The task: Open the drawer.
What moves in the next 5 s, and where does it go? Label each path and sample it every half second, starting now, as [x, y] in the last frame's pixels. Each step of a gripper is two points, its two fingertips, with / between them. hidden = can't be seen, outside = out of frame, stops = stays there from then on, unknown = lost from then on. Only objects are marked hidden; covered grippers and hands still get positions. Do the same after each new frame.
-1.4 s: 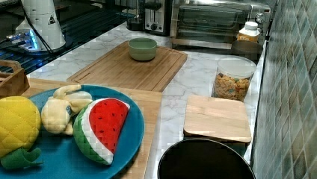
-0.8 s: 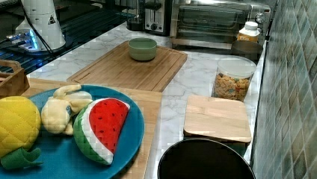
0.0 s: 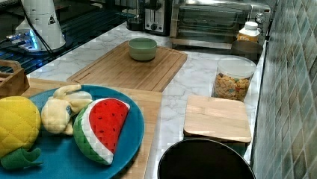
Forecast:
black robot gripper: outside outside outside [90, 59]/[108, 49] [90, 64]/[107, 54] [90, 69]/[106, 60] [91, 74]/[105, 64] [91, 79]/[106, 68] [82, 86]/[99, 76] [74, 92]/[93, 83] [76, 90]/[96, 81]

